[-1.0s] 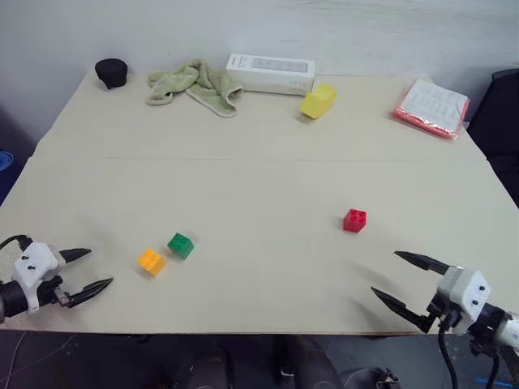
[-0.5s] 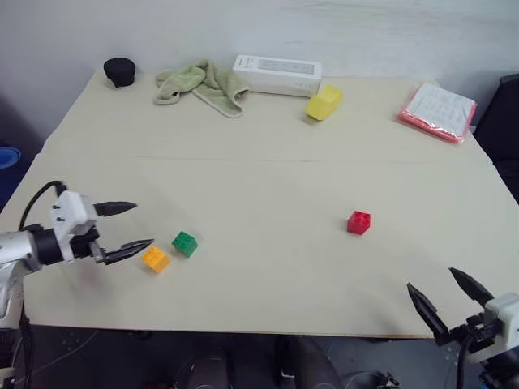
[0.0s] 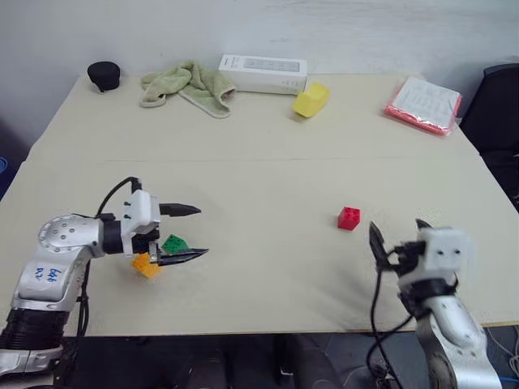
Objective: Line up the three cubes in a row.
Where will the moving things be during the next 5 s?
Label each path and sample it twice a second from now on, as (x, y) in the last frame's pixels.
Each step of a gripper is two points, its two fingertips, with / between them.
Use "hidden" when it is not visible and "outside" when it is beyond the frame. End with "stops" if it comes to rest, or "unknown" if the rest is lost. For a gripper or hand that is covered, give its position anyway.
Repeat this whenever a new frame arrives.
red toy brick: (349, 218) (349, 218) (340, 235) (328, 259) (327, 258) (328, 259) (325, 258) (328, 259) stops
green toy brick: (175, 247) (176, 248) (177, 247) (178, 246) (180, 244) (182, 243) (179, 245) (183, 235) (216, 205) (264, 239) (276, 248)
orange toy brick: (146, 264) (145, 265) (147, 264) (148, 263) (151, 261) (153, 259) (152, 262) (157, 259) (158, 255) hidden hidden
left gripper: (201, 211)/(209, 250) (214, 216)/(221, 256) (212, 218)/(220, 257) (210, 220)/(218, 257) (178, 211)/(192, 244) (88, 229)/(111, 250) (176, 220)/(196, 245) (183, 230)/(194, 242) (218, 198)/(224, 216) (264, 232)/(265, 249) (262, 223)/(260, 247)
right gripper: (417, 219)/(371, 221) (364, 211)/(333, 211) (344, 229)/(331, 238) (326, 248)/(324, 269) (324, 238)/(326, 272) (364, 226)/(350, 267) (354, 225)/(341, 271) (343, 228)/(332, 274) (349, 233)/(336, 278) (367, 250)/(350, 296) (372, 250)/(353, 294)

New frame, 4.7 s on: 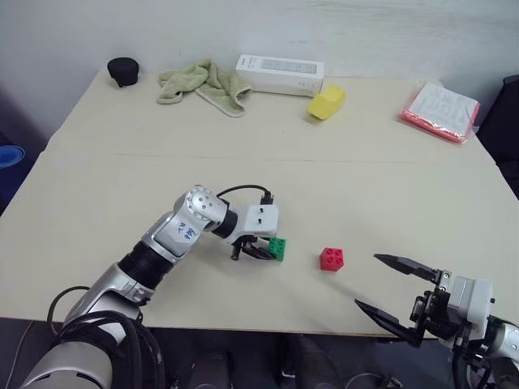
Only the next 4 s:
orange toy brick: hidden hidden (149, 259) (150, 258) (162, 252) (206, 236) (227, 243) stops
left gripper: (277, 242)/(277, 258) (252, 210)/(249, 239) (175, 197)/(180, 230) (149, 222)/(160, 251) (165, 241)/(174, 266) (212, 227)/(215, 247) (234, 235)/(233, 256) (217, 237)/(217, 266) (154, 256)/(156, 293)
right gripper: (374, 255)/(354, 299) (371, 247)/(351, 290) (348, 236)/(331, 283) (329, 234)/(315, 283) (325, 236)/(312, 286) (347, 244)/(331, 292) (356, 242)/(336, 286) (365, 239)/(346, 282) (410, 241)/(400, 288)

